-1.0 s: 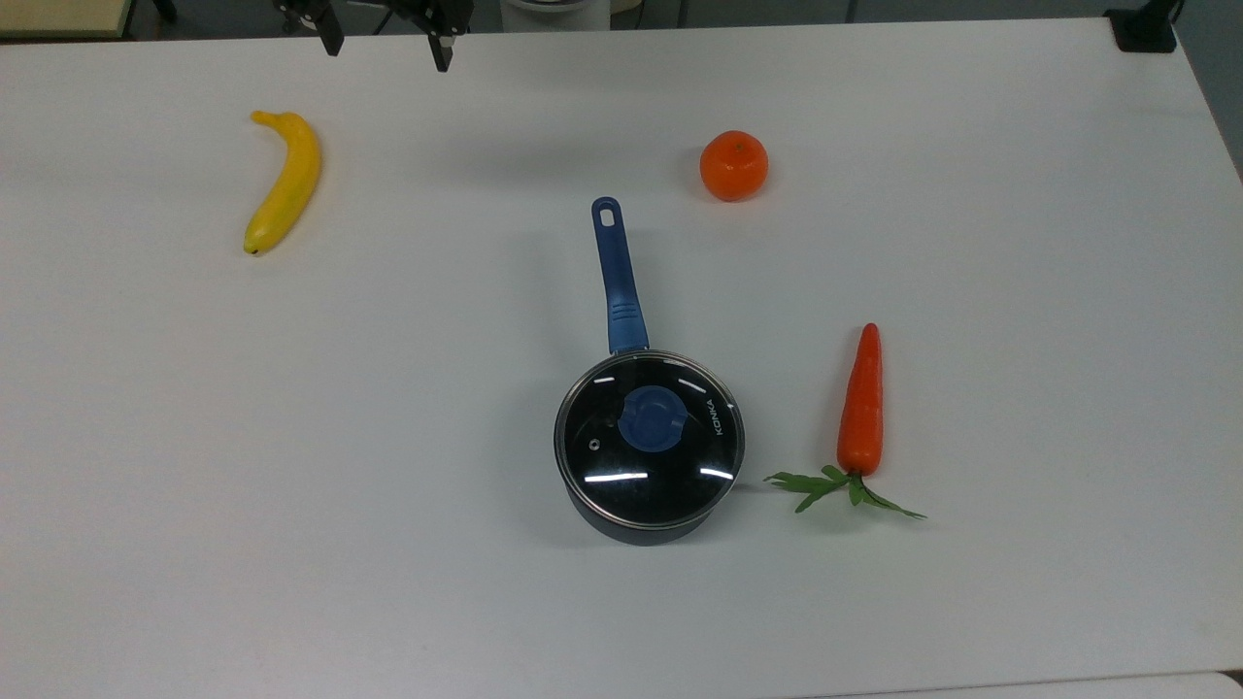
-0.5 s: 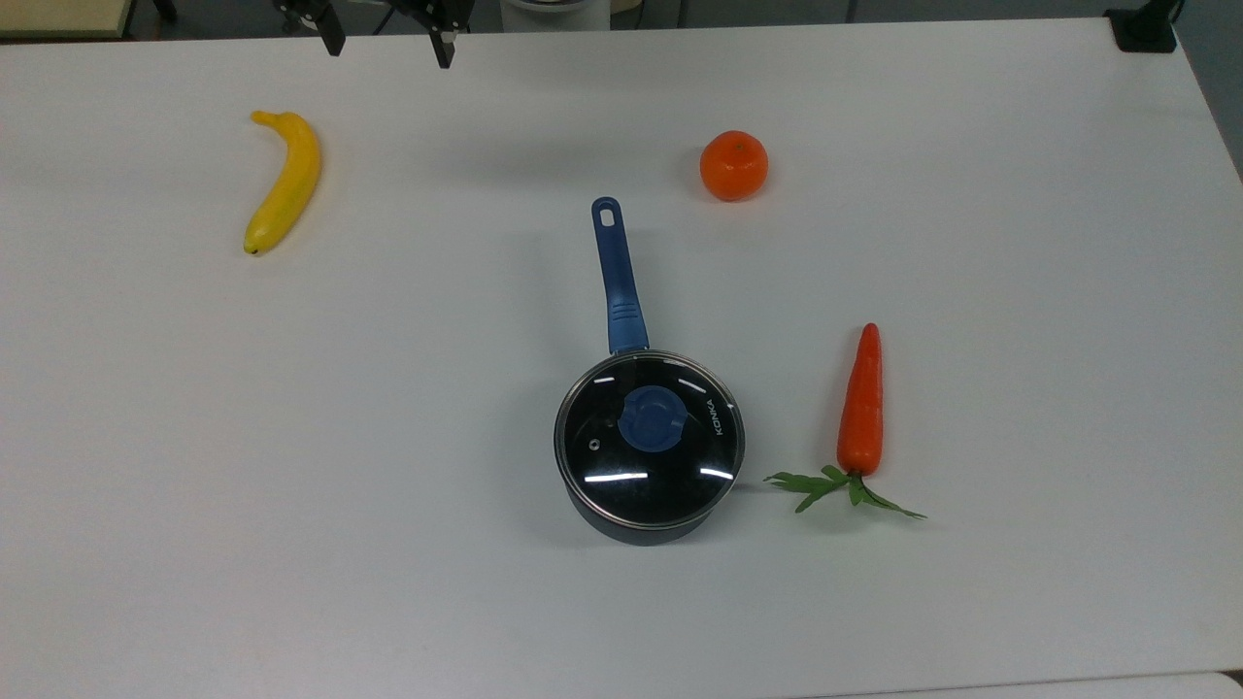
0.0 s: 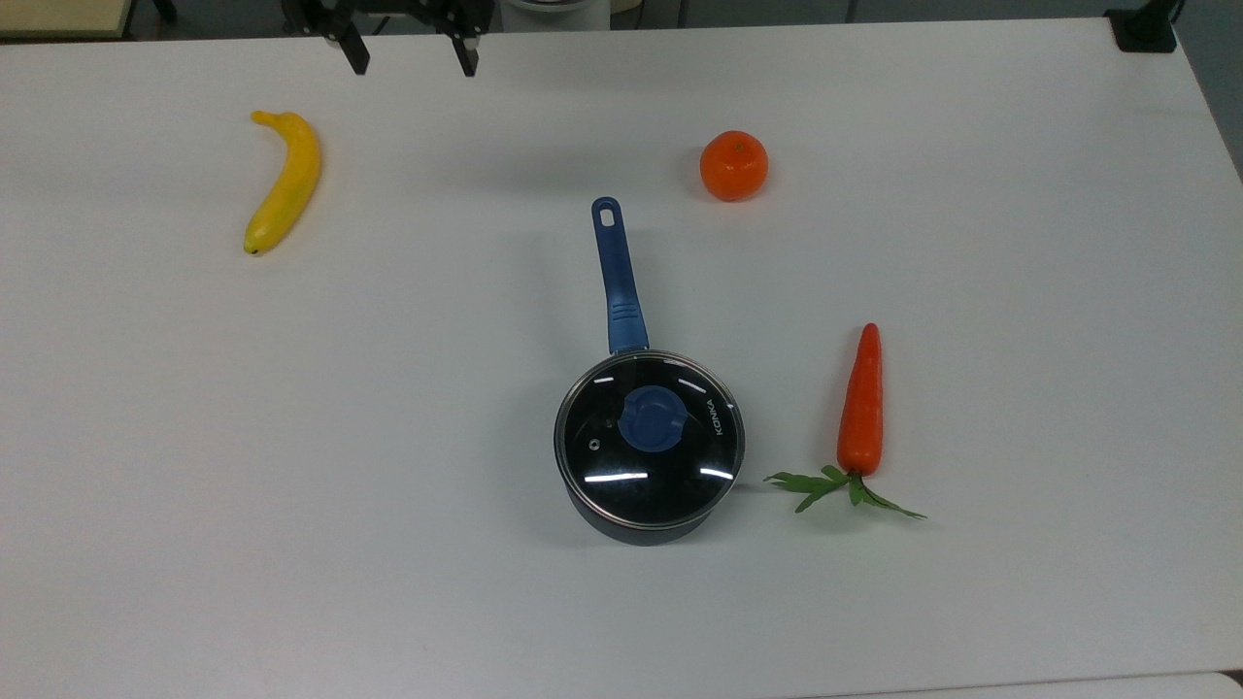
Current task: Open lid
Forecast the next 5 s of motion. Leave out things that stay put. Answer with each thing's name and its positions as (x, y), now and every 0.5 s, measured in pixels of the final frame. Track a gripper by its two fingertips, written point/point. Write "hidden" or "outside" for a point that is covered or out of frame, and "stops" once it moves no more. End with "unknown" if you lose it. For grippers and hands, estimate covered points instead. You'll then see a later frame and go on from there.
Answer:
glass lid with blue knob: (649, 439) (649, 439) (649, 439) (649, 439) (649, 439) (649, 440) (651, 441) (645, 434) (583, 407) (430, 362) (241, 316)
gripper: (369, 72)/(467, 73) (435, 237)/(540, 239) (531, 353)/(635, 355) (555, 394)/(657, 394) (585, 420)/(686, 419) (611, 427)/(701, 425) (622, 431)/(691, 430) (615, 426)/(687, 425) (579, 399)/(656, 399) (380, 334)/(454, 344) (183, 281)/(246, 301)

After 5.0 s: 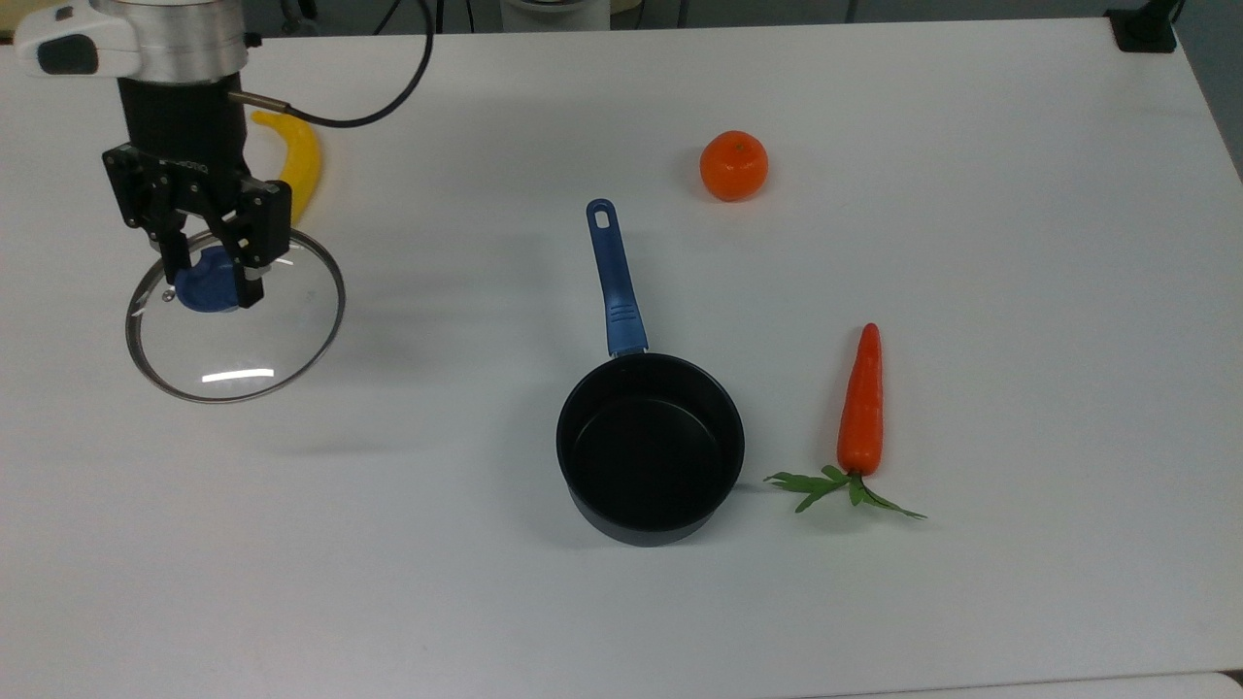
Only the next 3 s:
glass lid with blue knob: (235, 315) (290, 330) (321, 361) (340, 378) stops
gripper: (187, 282)/(251, 302) (244, 305)/(302, 324) (292, 356)/(347, 373) (303, 356)/(358, 373) (305, 355)/(362, 373) (302, 328)/(380, 352) (320, 166)/(408, 182)

